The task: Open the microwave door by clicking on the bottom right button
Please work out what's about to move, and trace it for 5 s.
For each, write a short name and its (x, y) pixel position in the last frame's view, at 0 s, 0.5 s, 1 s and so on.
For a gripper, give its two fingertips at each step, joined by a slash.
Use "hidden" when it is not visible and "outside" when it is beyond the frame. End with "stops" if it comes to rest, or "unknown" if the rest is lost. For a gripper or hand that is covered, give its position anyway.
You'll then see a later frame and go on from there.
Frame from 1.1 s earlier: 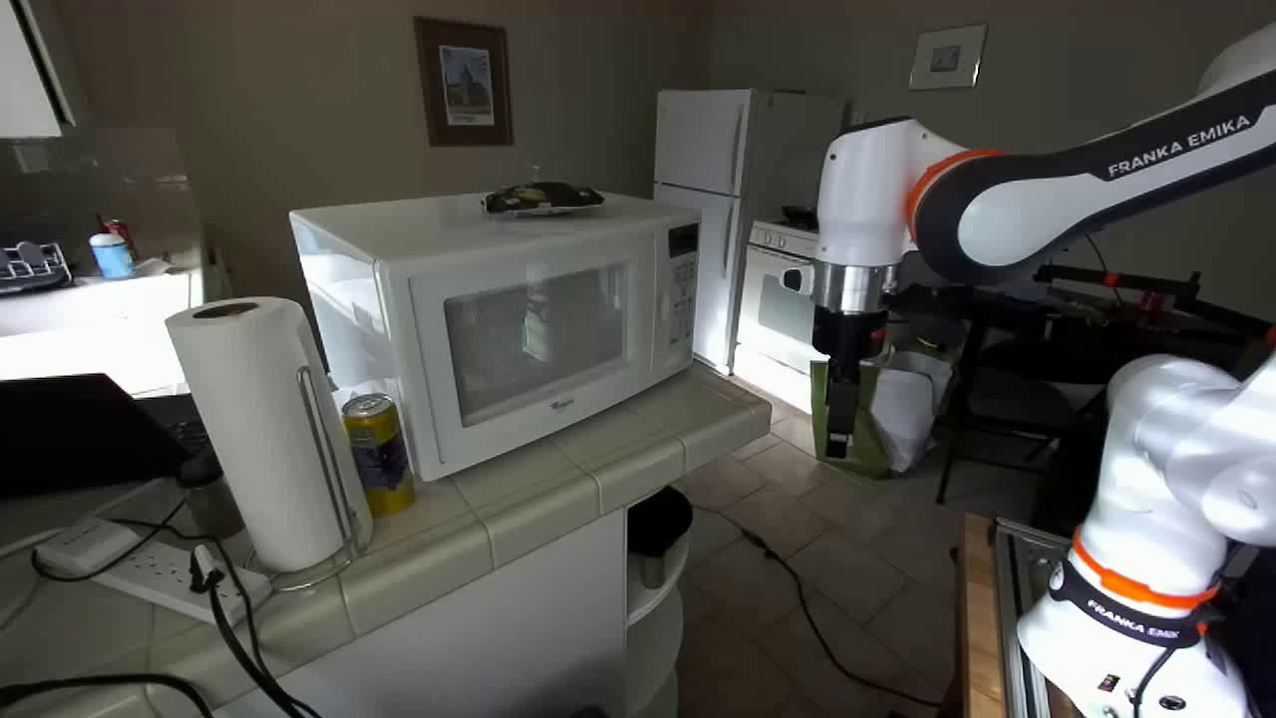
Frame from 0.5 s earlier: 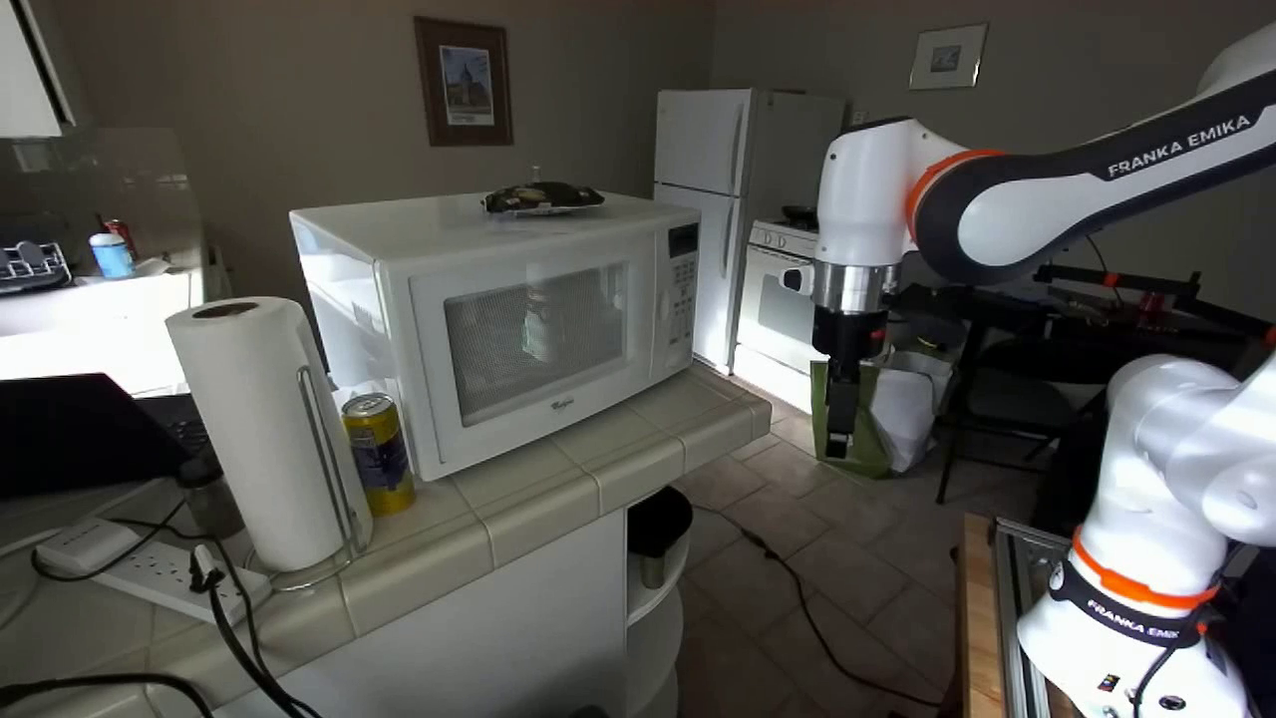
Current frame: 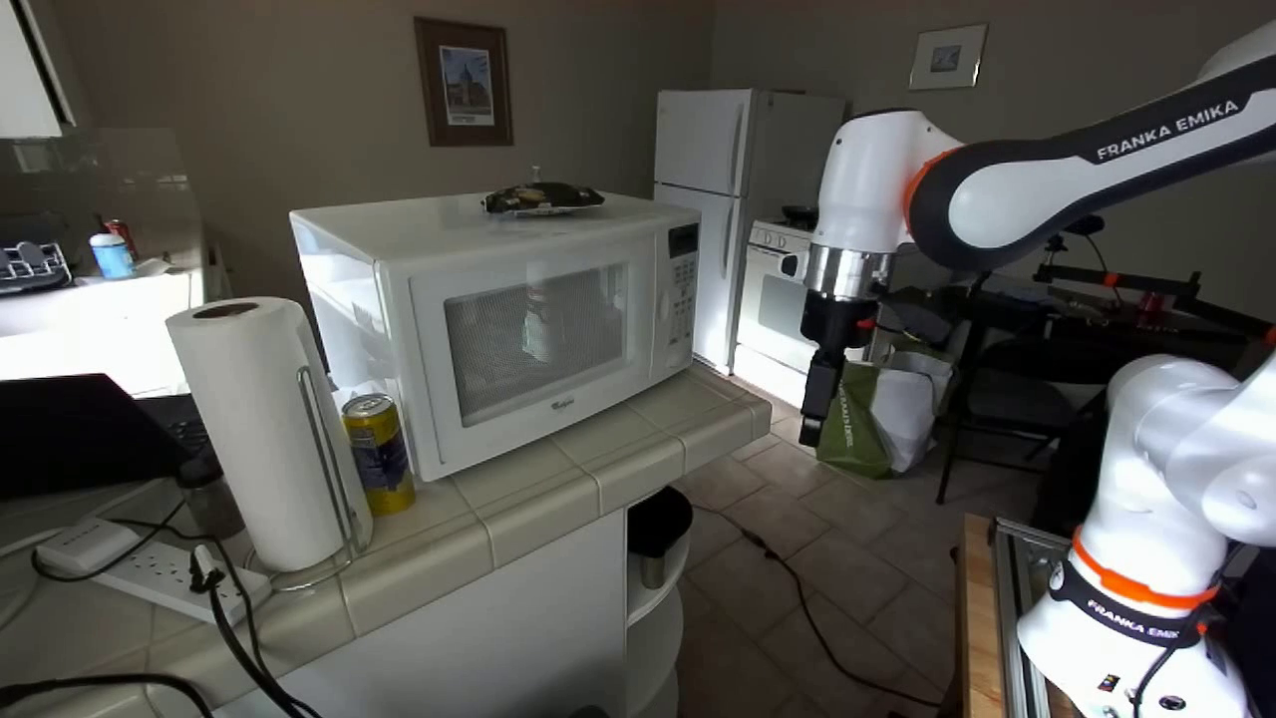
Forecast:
gripper: (818, 415)/(810, 445) (806, 408)/(786, 410) (772, 387)/(766, 381) (749, 363)/(749, 362) (746, 357)/(746, 356) (724, 350)/(724, 350) (703, 373)/(703, 373) (688, 370)/(688, 370) (675, 366)/(675, 366) stops

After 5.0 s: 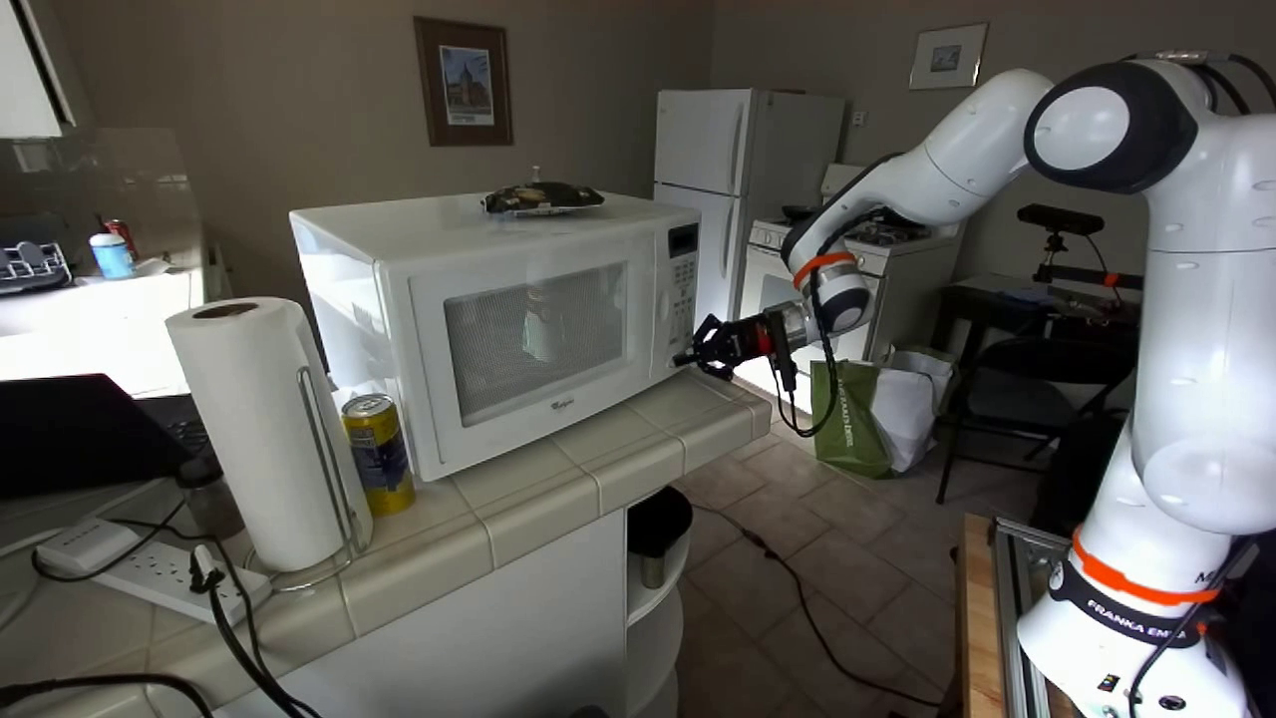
white microwave door: (530, 341) (530, 341) (530, 341) (530, 341) (530, 341) (531, 341) (547, 350) (569, 374) (584, 405) (555, 451) (506, 491)
gripper: (674, 366)/(674, 366) (684, 369)/(684, 369) (685, 368)/(685, 367) (684, 365)/(684, 365) (684, 363)/(684, 363) (682, 361)/(682, 361) (677, 361)/(677, 361) (676, 380)/(676, 379) (706, 373)/(705, 373) (729, 337)/(728, 335) (746, 300)/(721, 288)

